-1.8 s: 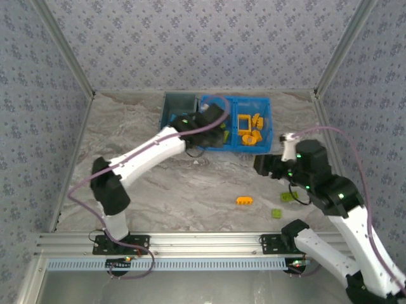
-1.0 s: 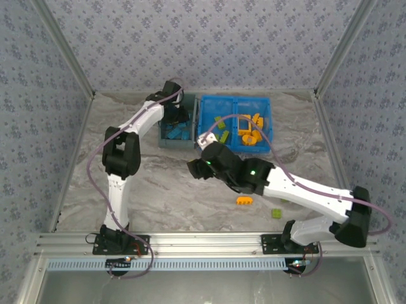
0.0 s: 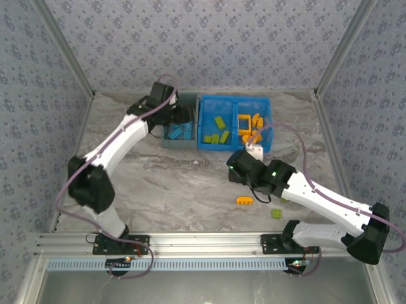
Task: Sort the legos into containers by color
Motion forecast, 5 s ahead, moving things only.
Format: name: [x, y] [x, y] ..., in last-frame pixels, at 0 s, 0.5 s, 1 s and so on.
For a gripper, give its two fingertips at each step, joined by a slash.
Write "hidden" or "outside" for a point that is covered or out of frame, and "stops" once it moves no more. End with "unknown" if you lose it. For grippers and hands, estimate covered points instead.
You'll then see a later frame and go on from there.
orange lego brick: [244, 201] [244, 201] [244, 201] [251, 173] hidden [257, 132] stops
robot's left gripper: [177, 119]/[191, 115] [199, 176]/[213, 185] [203, 188]/[216, 199] [204, 183]/[219, 193] [212, 170]/[228, 178] [213, 170]/[228, 177] [213, 170]/[229, 177] [234, 175]/[249, 183] [268, 206]/[276, 223] [278, 206]/[283, 222] [279, 212]/[281, 219]
robot's right gripper: [235, 170]/[253, 172] [238, 190]/[251, 205] [241, 193]/[246, 205] [248, 179]/[250, 183] [262, 124]/[266, 125] [260, 131]/[264, 131] [254, 129]/[265, 129] [272, 121]/[287, 124] [292, 165]/[313, 174] [299, 175]/[321, 186] [297, 176]/[318, 188]

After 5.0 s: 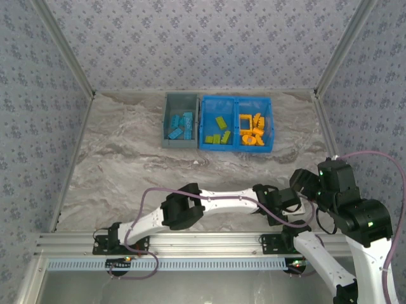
long green lego brick: hidden [289, 196] [289, 196] [289, 196] [289, 196] [289, 196] [289, 196] [289, 196] [287, 190] [281, 175] [218, 124]
robot's left gripper: [279, 212]/[281, 219] [267, 212]/[268, 217] [237, 167]/[241, 171] [214, 127]/[219, 129] [217, 123]/[222, 124] [211, 125]/[222, 130] [213, 128]/[229, 133] [204, 158]/[217, 164] [206, 156]/[219, 162] [189, 145]/[204, 149] [155, 139]/[174, 138]
robot's right gripper: [297, 176]/[318, 188] [297, 178]/[318, 189] [272, 178]/[288, 186] [237, 158]/[255, 159] [235, 148]/[254, 150] [242, 153]/[261, 156] [279, 178]/[294, 193] [282, 183]/[290, 201] [287, 196]/[291, 206] [277, 173]/[282, 178] [213, 117]/[220, 118]

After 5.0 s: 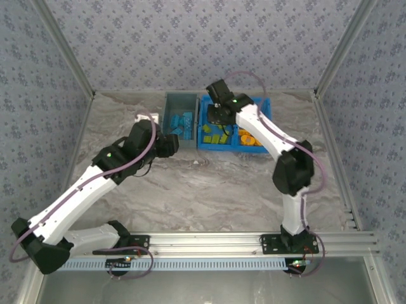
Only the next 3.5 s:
robot's left gripper: [154, 140]/[173, 138] [153, 135]/[171, 136] [167, 132]/[185, 134] [136, 132]/[159, 126] [106, 165]/[129, 157] [114, 149]/[135, 146] [112, 157]/[134, 153] [111, 147]/[132, 144]
robot's right gripper: [213, 117]/[220, 118] [211, 122]/[217, 122] [209, 127]/[220, 126] [216, 110]/[242, 108] [282, 158]/[307, 163] [281, 153]/[303, 159] [276, 149]/[298, 153] [275, 143]/[297, 147]

